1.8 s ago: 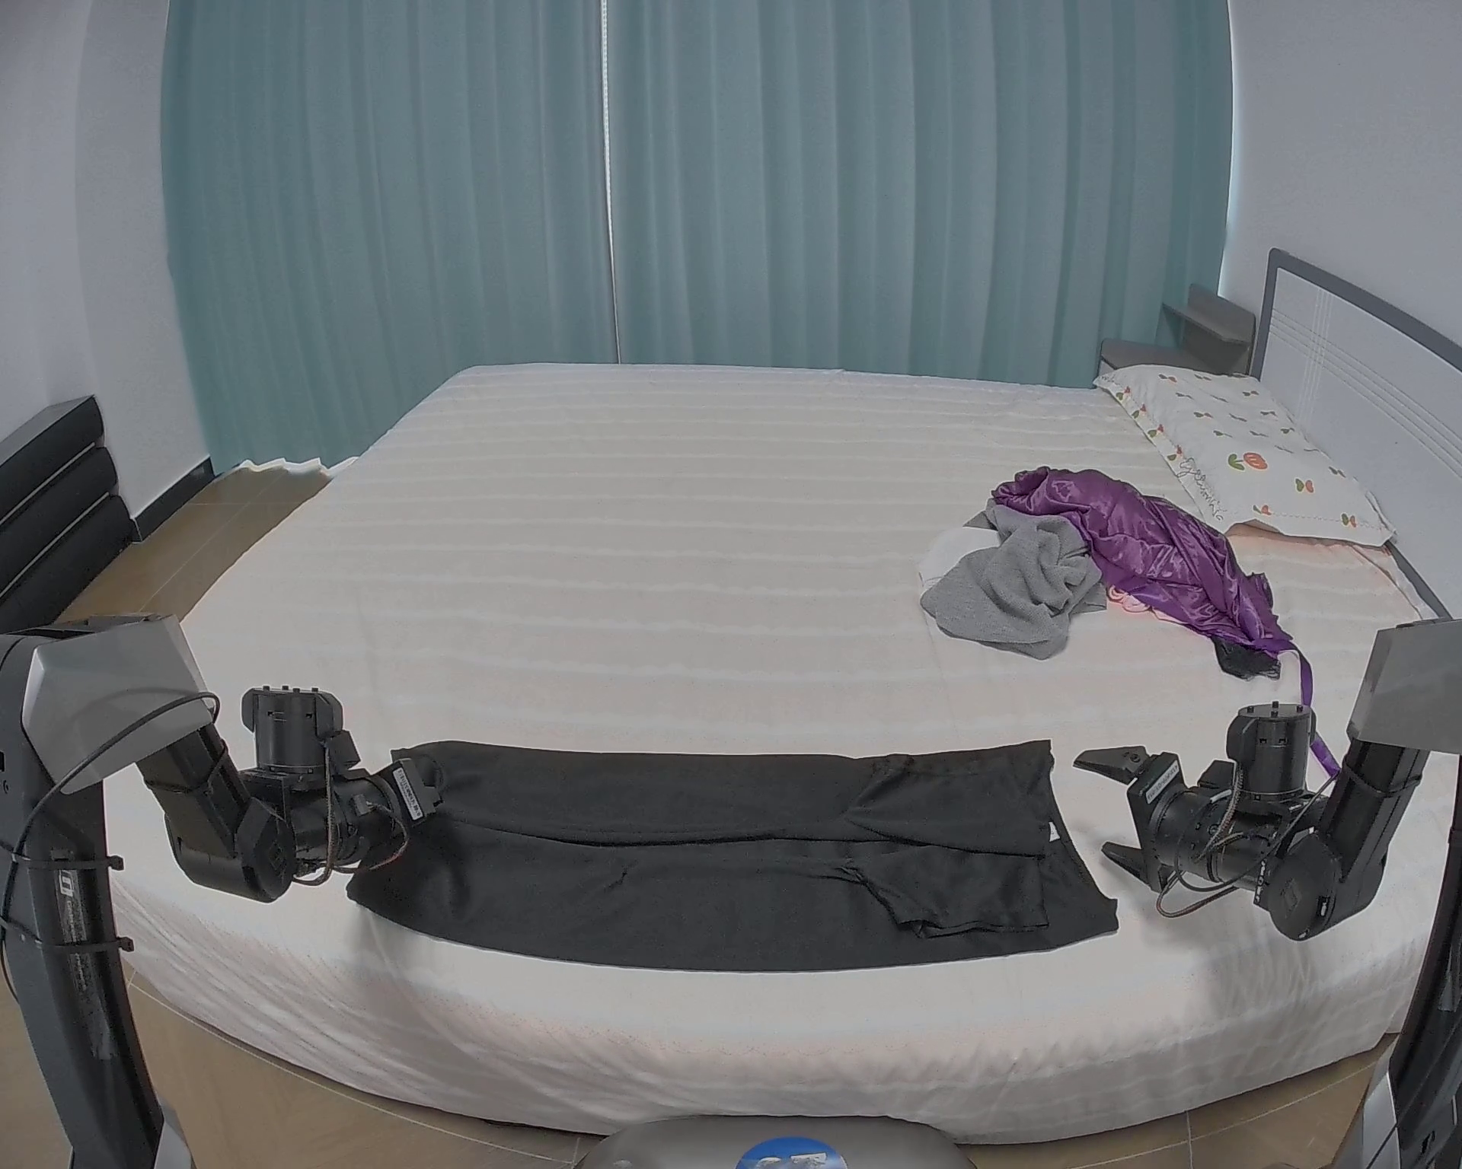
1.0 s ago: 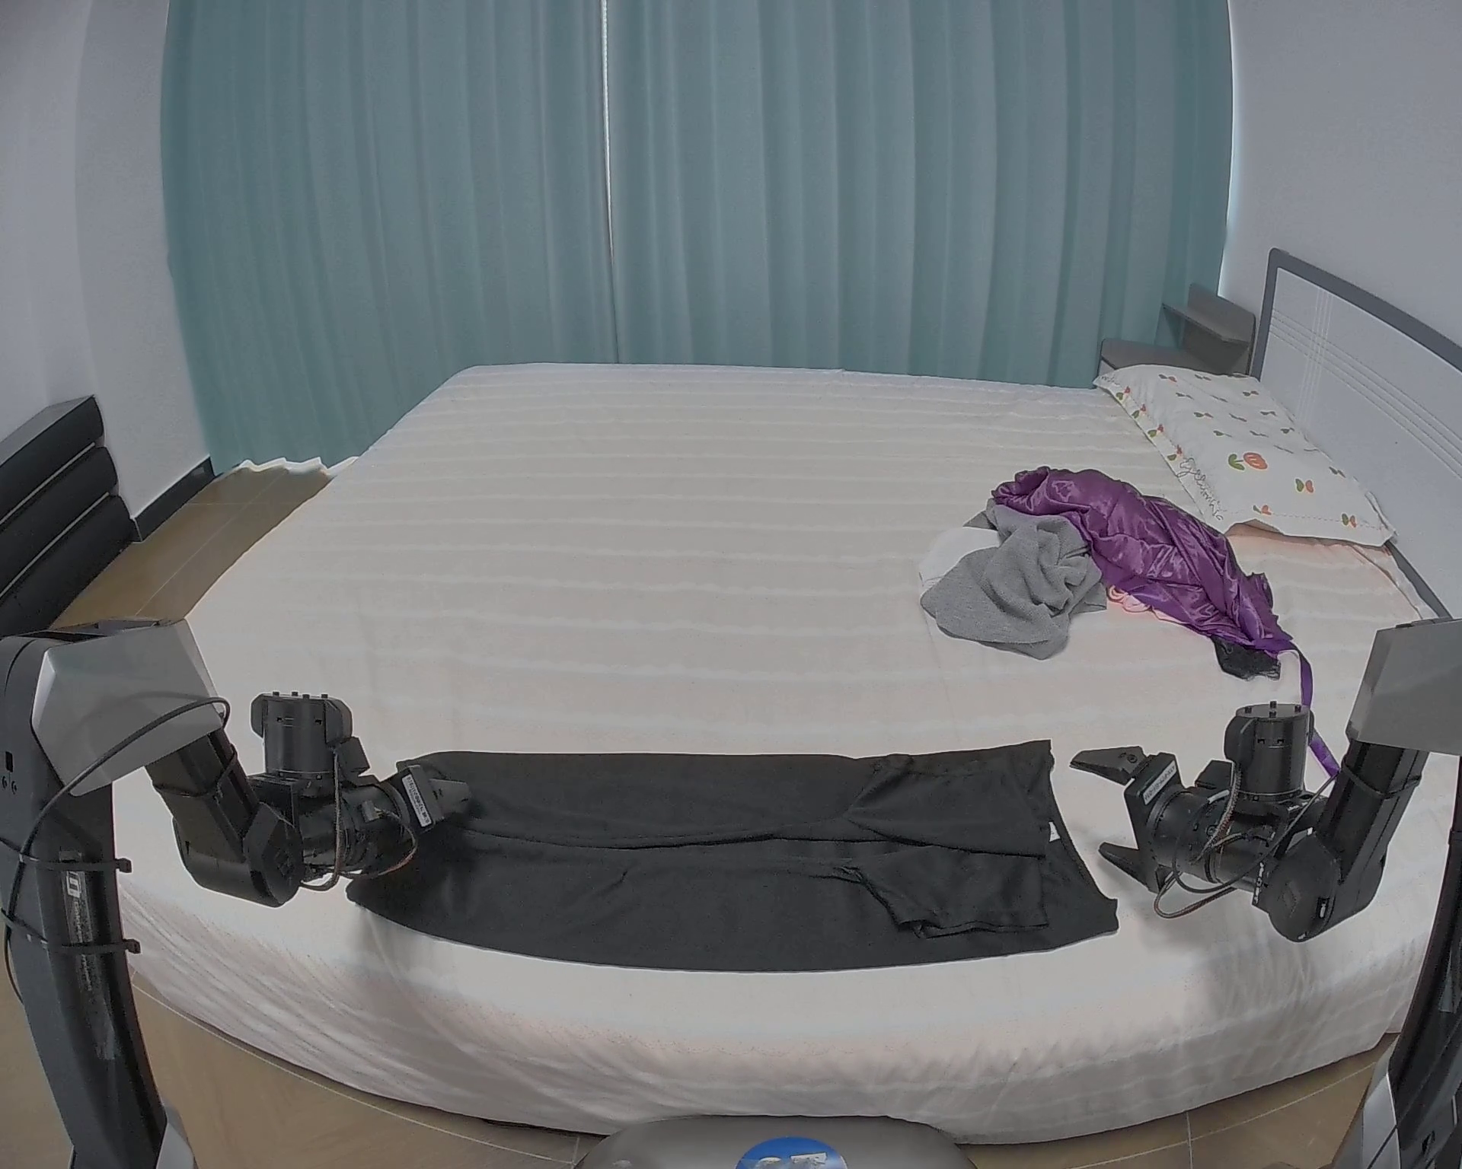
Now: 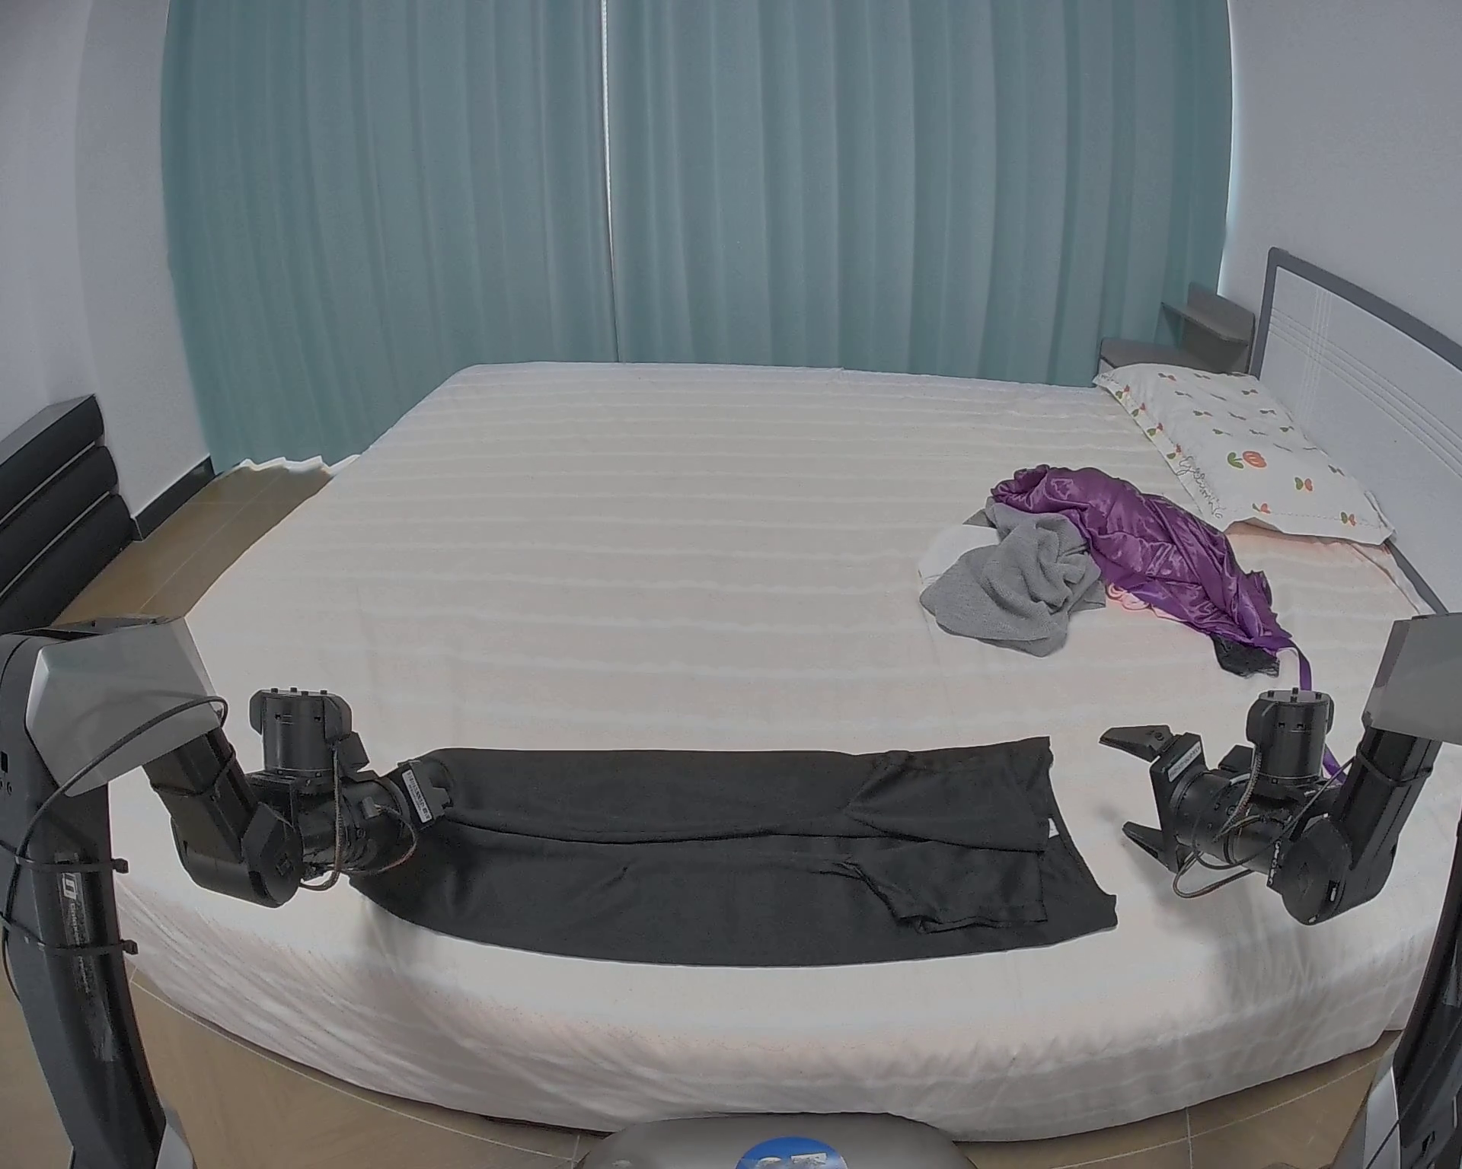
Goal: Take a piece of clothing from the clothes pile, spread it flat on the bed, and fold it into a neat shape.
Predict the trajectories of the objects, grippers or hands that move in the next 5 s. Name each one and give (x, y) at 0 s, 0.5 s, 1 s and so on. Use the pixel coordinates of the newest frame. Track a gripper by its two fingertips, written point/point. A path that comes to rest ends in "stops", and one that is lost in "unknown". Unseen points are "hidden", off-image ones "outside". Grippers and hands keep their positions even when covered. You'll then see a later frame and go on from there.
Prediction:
black garment: (740, 854) (733, 827) (705, 823) (671, 824) (619, 829) (573, 838) (573, 842) (616, 842) (658, 841) (707, 841) (782, 844)
robot's left gripper: (436, 798)/(443, 795) (442, 779)/(448, 775) (444, 754)/(451, 749) (481, 743)/(489, 739) (561, 728)/(571, 723) (636, 755)/(656, 747) (599, 761)/(696, 712) (512, 772)/(585, 694) (486, 791)/(538, 703) (477, 826)/(525, 739) (482, 842)/(530, 754)
robot's right gripper: (1106, 740)/(1127, 826) (1106, 744)/(1128, 830) (1117, 739)/(1136, 825) (1115, 743)/(1133, 830) (1111, 748)/(1130, 834) (1110, 750)/(1129, 836) (1109, 753)/(1128, 838) (1106, 754)/(1126, 840) (1106, 754)/(1126, 839) (1076, 762)/(1103, 845) (975, 793)/(1047, 844)

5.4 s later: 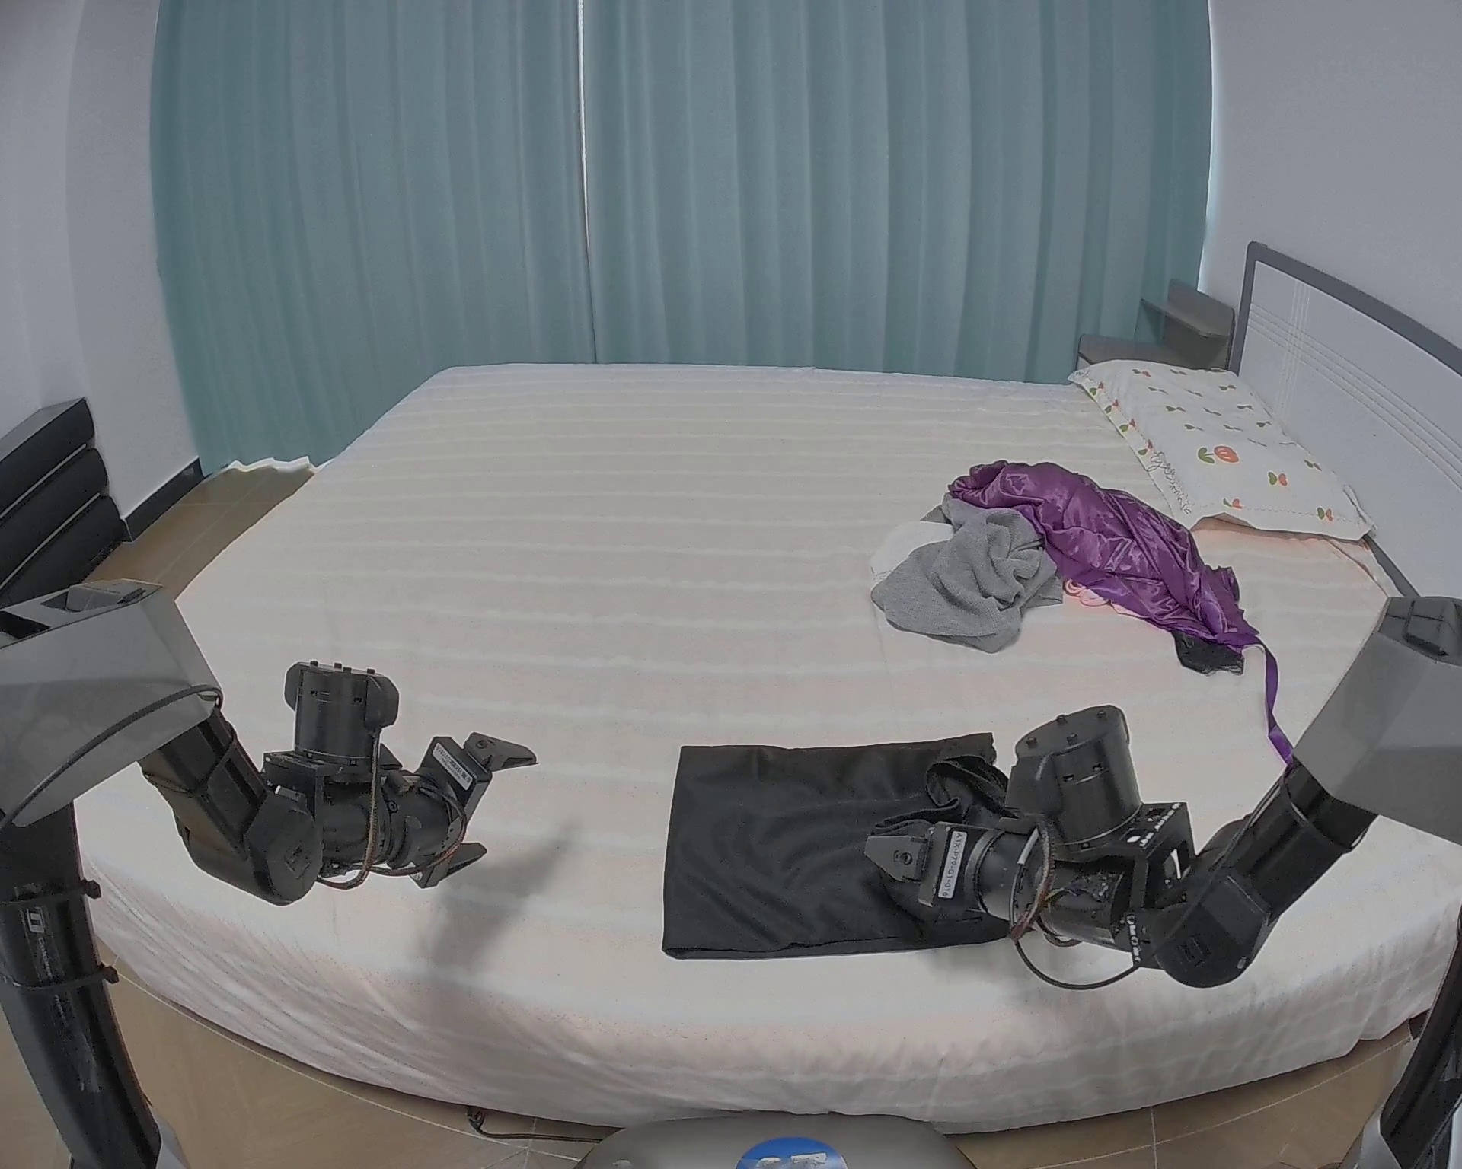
black garment: (848, 847) (849, 847) (851, 847) (852, 847) (853, 847) (855, 847) (857, 847) (861, 871) (863, 888) stops
robot's right gripper: (884, 841)/(988, 856) (931, 857)/(1035, 857) (1053, 868)/(1145, 880) (1015, 822)/(1098, 848) (1009, 869)/(1031, 871) (1051, 897)/(1055, 897) (1022, 849)/(1091, 877) (936, 783)/(1003, 832) (930, 760)/(997, 810) (989, 751)/(1048, 804) (991, 749)/(1028, 784)

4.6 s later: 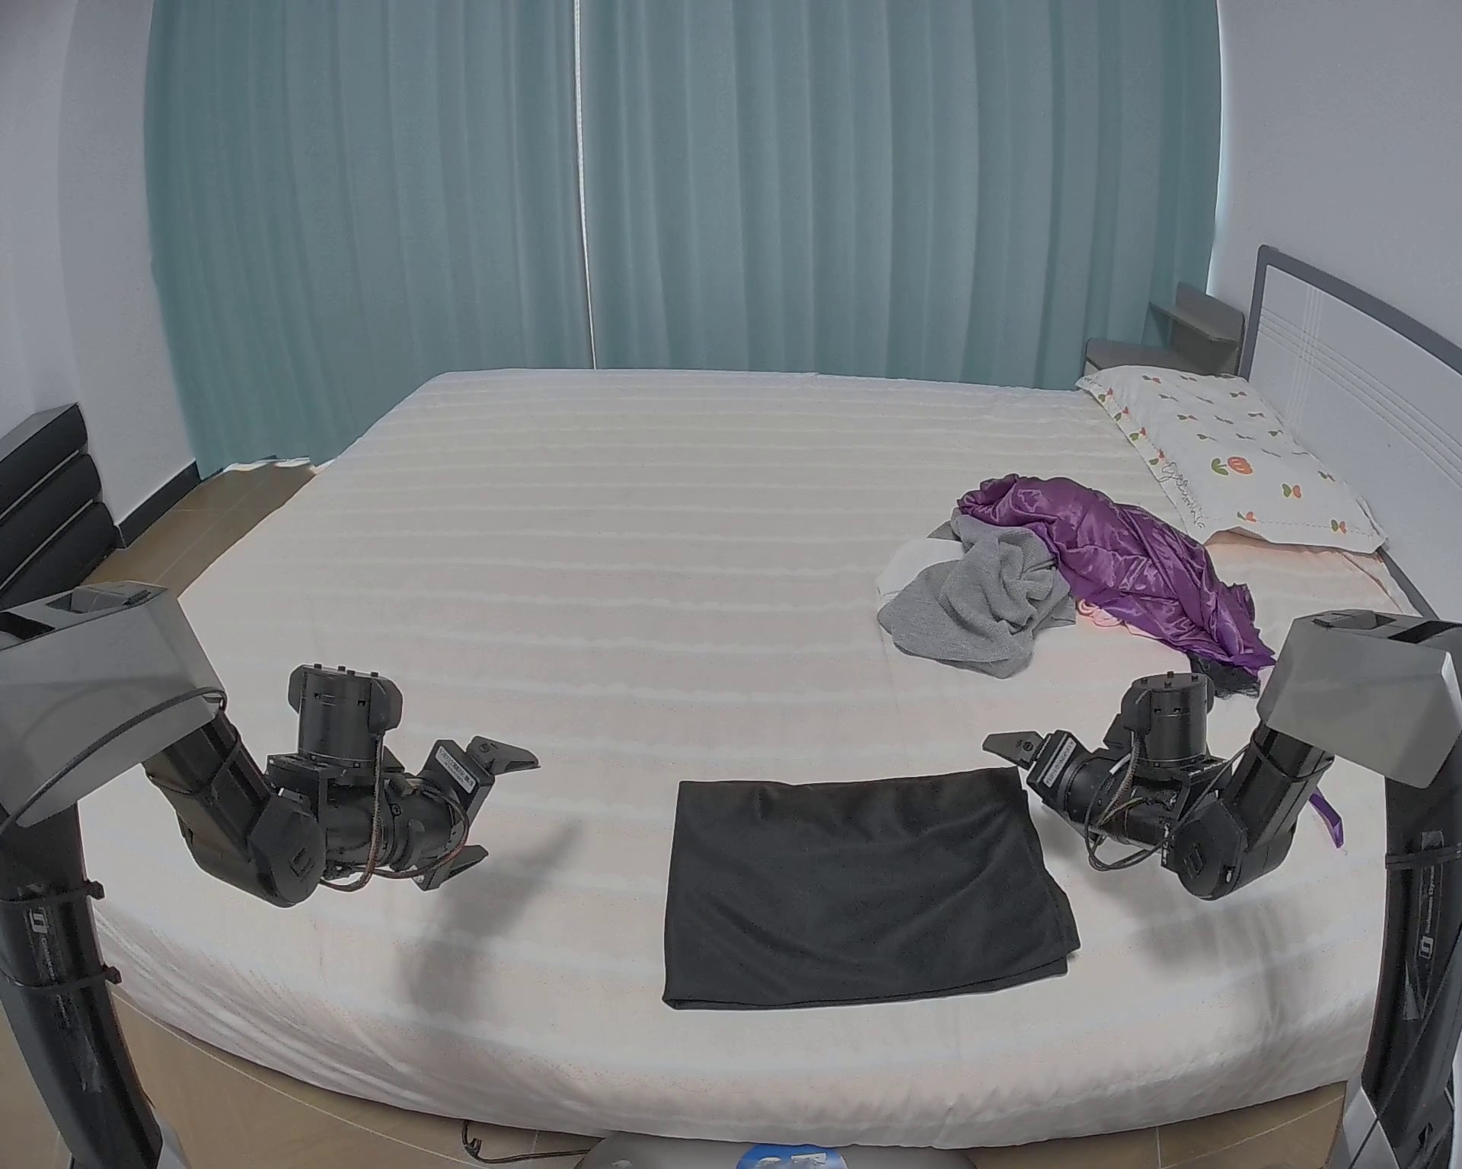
black garment: (863, 890) (863, 890) (863, 890) (863, 890) (863, 889) (859, 884) (859, 884) (859, 886) (856, 867) (854, 847) (854, 842)
robot's left gripper: (484, 846)/(533, 760) (488, 846)/(536, 759) (510, 831)/(567, 747) (628, 803)/(703, 738) (659, 820)/(731, 769) (674, 789)/(679, 785) (671, 795)/(682, 786) (615, 842)/(689, 778) (568, 891)/(632, 814) stops
robot's right gripper: (989, 746)/(1047, 799) (1000, 756)/(1022, 777) (1031, 765)/(1033, 768) (1032, 764)/(1035, 767) (1030, 761)/(1033, 764) (1031, 758)/(1033, 762) (1025, 758)/(1028, 762) (1022, 749)/(1063, 812) (1030, 829)/(1073, 878) (1026, 837)/(1071, 880) (1033, 869)/(1052, 885)

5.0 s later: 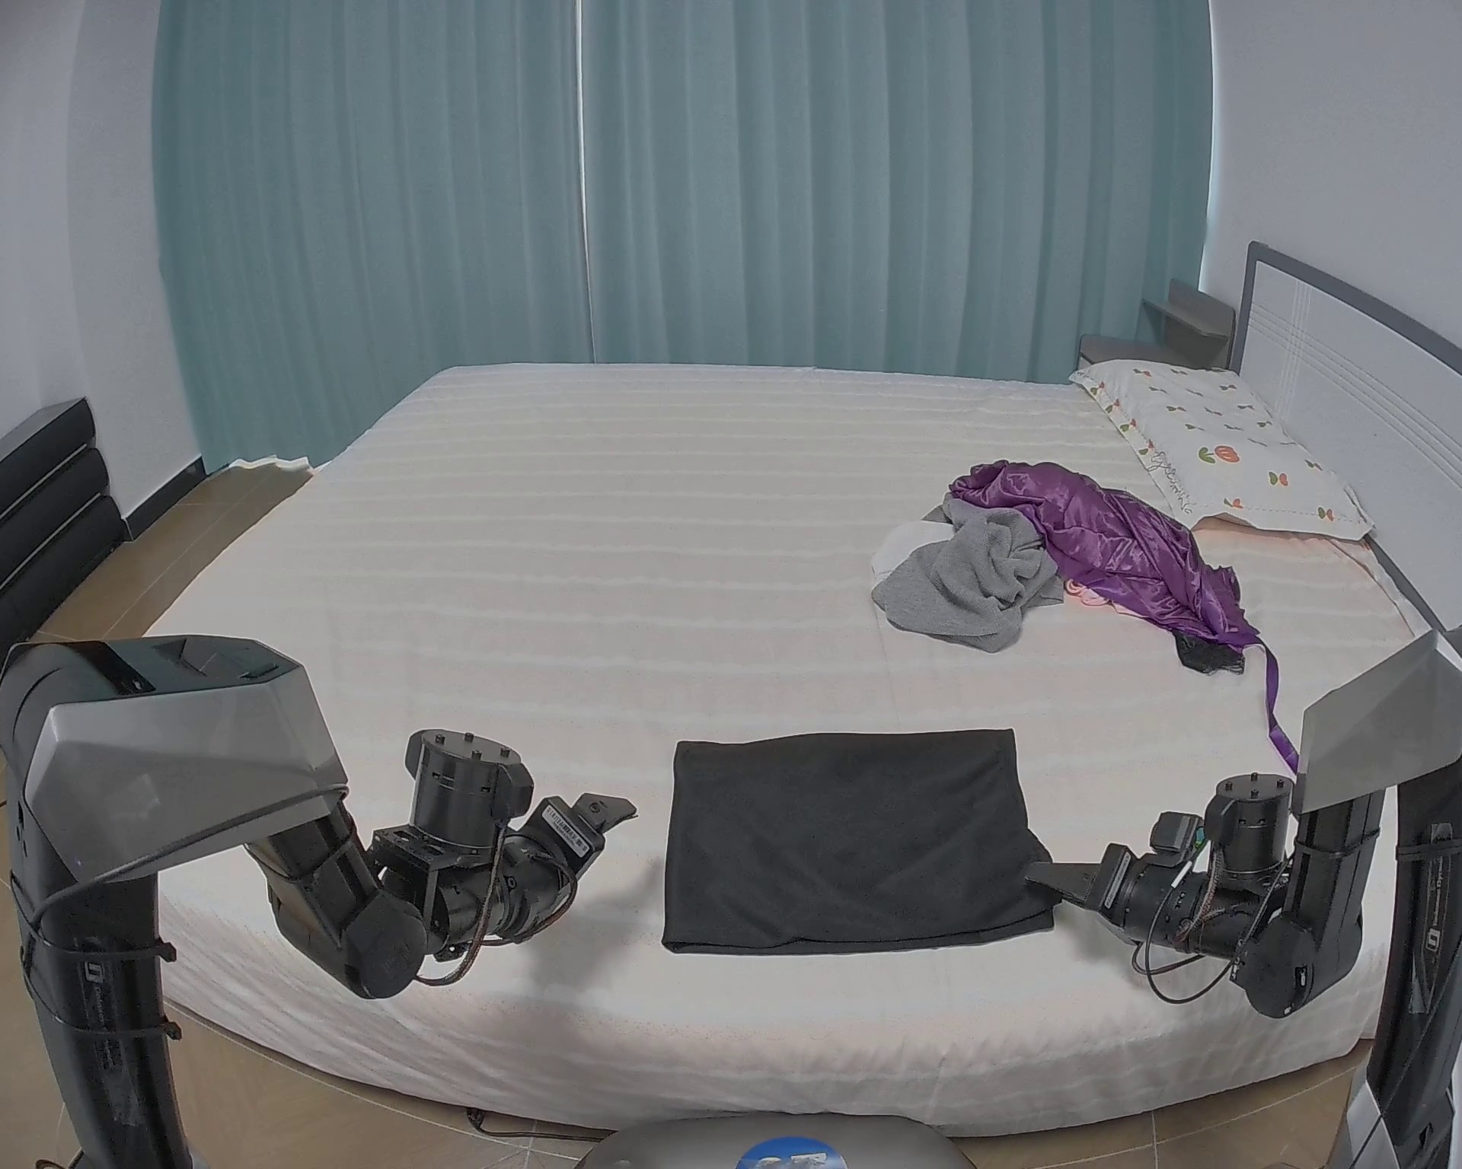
black garment: (854, 842) (854, 842) (856, 844) (845, 845) (825, 846) (805, 847) (790, 866) (781, 892) stops
robot's right gripper: (1033, 869)/(1052, 885) (1054, 887)/(1057, 889) (1062, 894)/(1065, 896) (1057, 899)/(1069, 906) (1054, 842)/(1099, 882) (1055, 813)/(1096, 859) (1018, 797)/(1062, 846) (939, 762)/(990, 810) (946, 774)/(952, 780) (952, 774)/(956, 777) (978, 747)/(1020, 809)

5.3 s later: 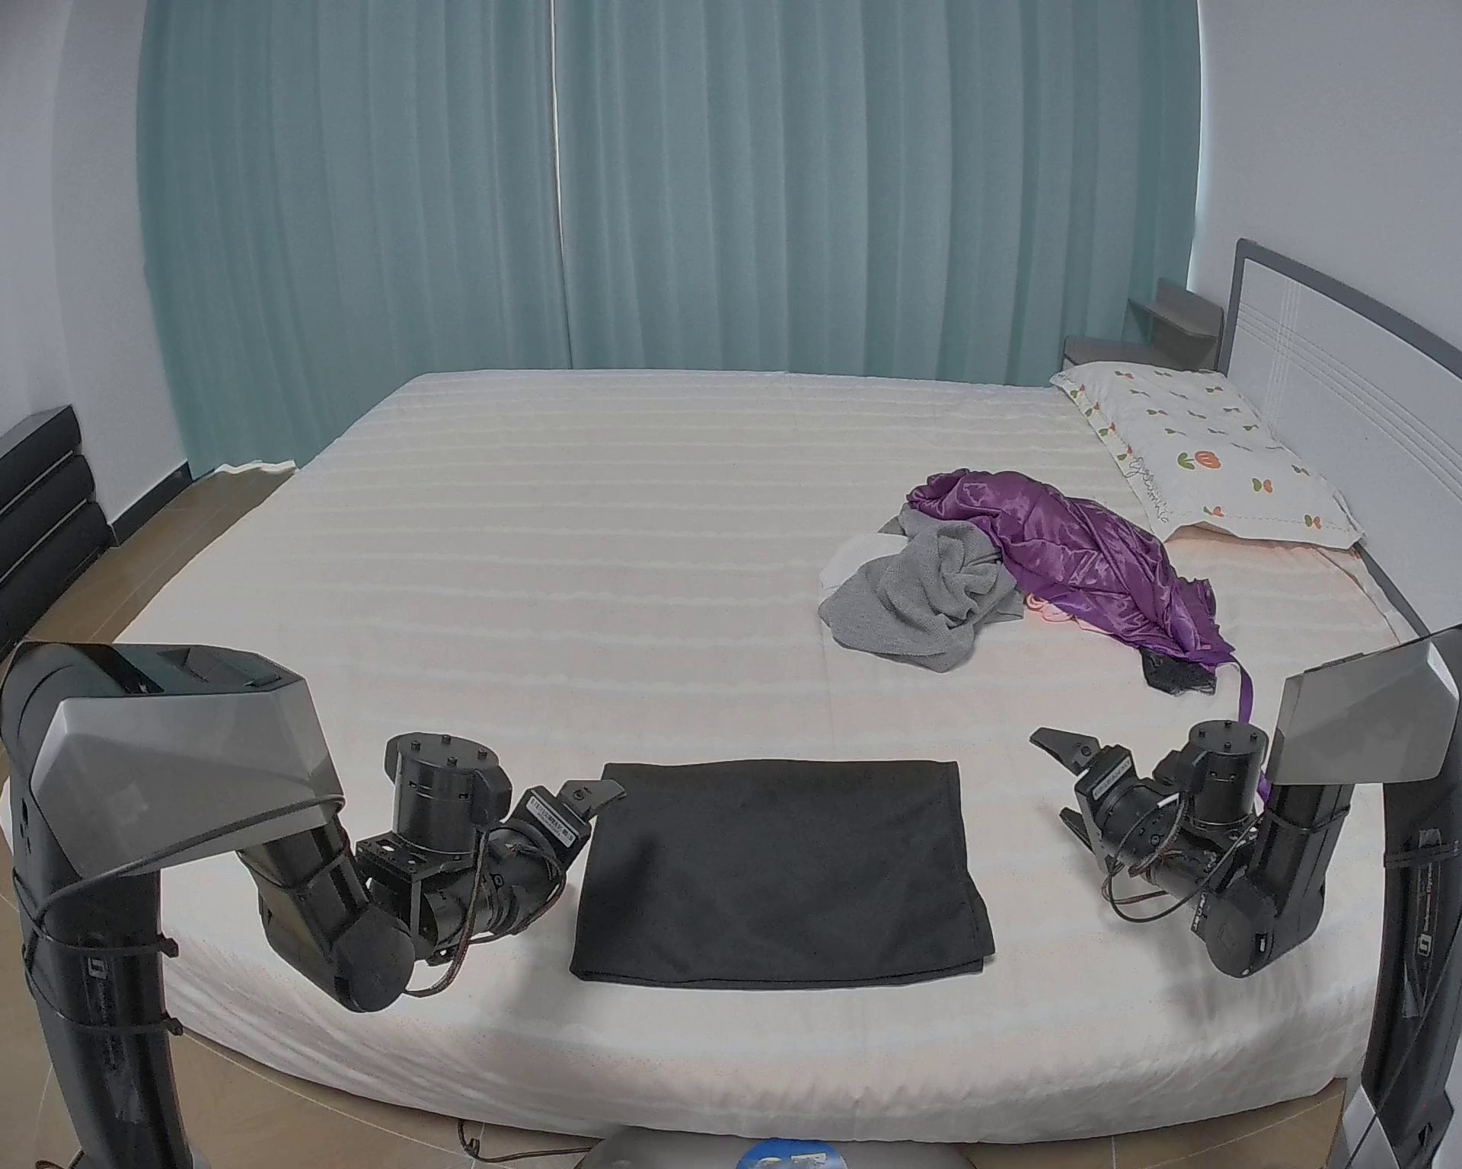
robot's left gripper: (558, 869)/(614, 788) (564, 837)/(628, 765) (563, 843)/(630, 778) (579, 825)/(646, 762) (579, 843)/(653, 790) (616, 824)/(621, 821) (616, 825)/(621, 822) (614, 825)/(618, 822) (606, 830)/(611, 826) (598, 826)/(603, 822) (590, 817)/(594, 814)
robot's right gripper: (1038, 738)/(1065, 813) (1040, 767)/(1067, 841) (1037, 775)/(1067, 848) stops

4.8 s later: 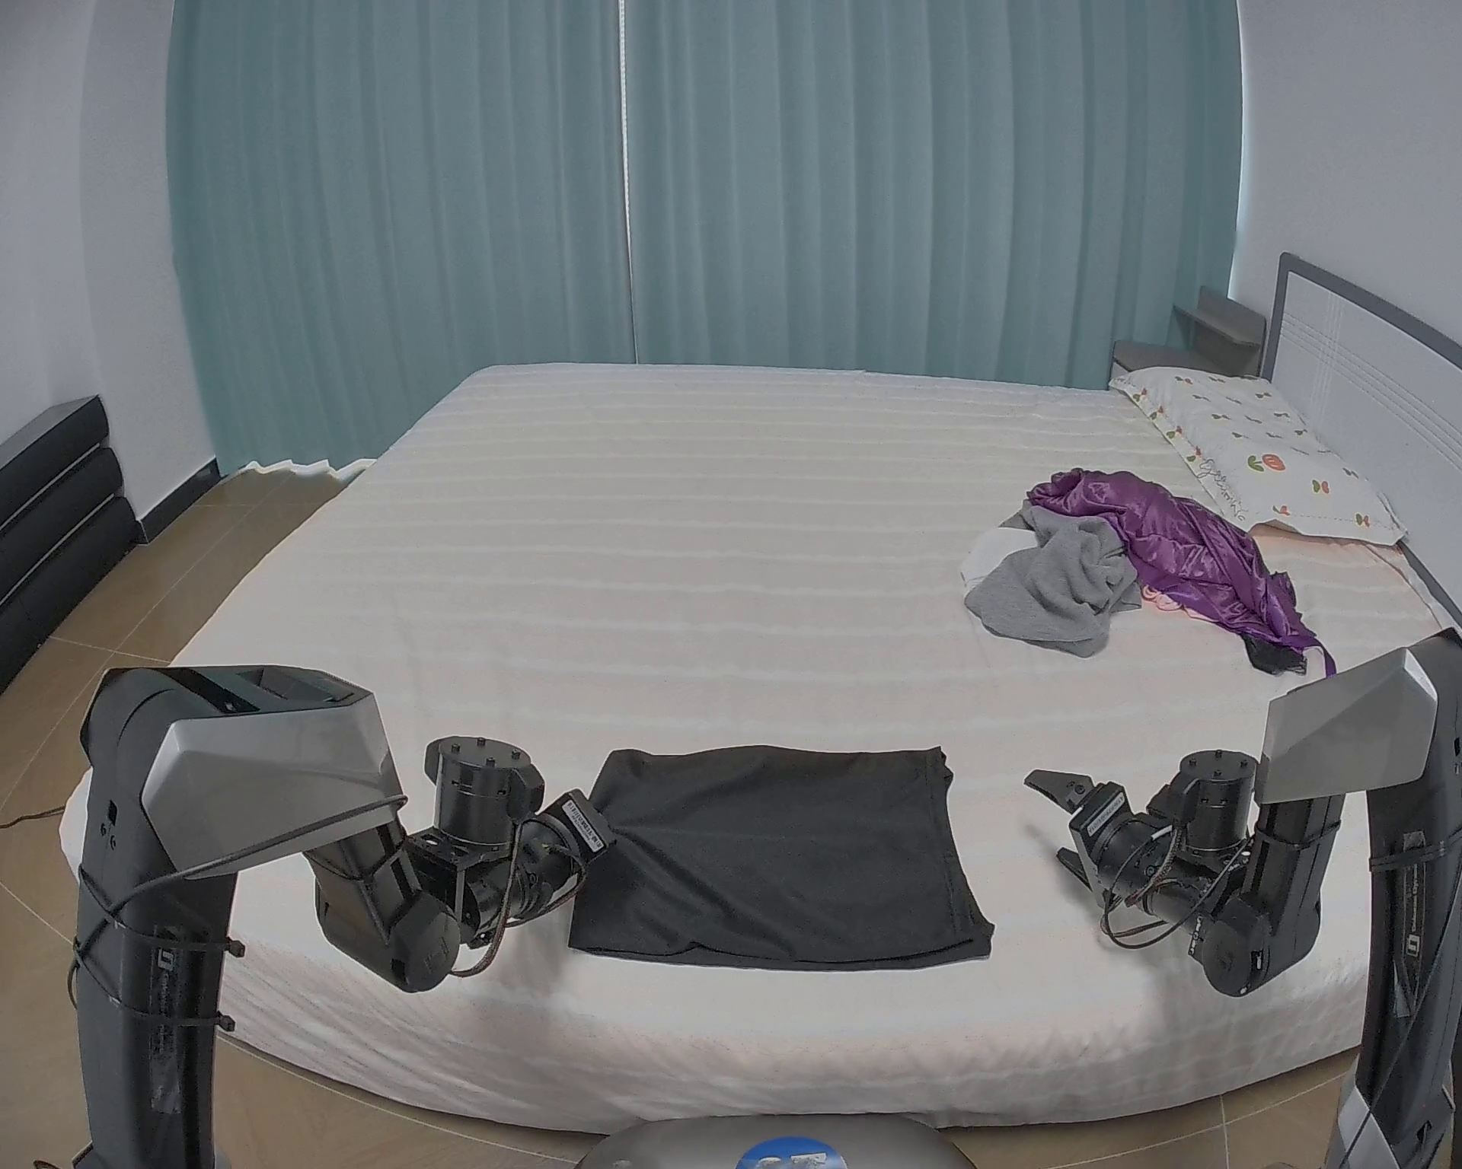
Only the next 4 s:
robot's left gripper: (591, 821)/(595, 818) (587, 812)/(591, 809) (585, 813)/(590, 809) (544, 845)/(612, 786) (470, 778)/(520, 696) (323, 623)/(373, 525) (108, 602)/(158, 508) outside (22, 923)/(122, 981)
robot's right gripper: (1034, 779)/(1064, 852) (1034, 779)/(1064, 852) (1033, 780)/(1064, 852) (1034, 779)/(1064, 852) (1113, 724)/(1140, 800) (1267, 578)/(1298, 644) (1366, 711)/(1398, 727) (1417, 884)/outside (1391, 961)/outside

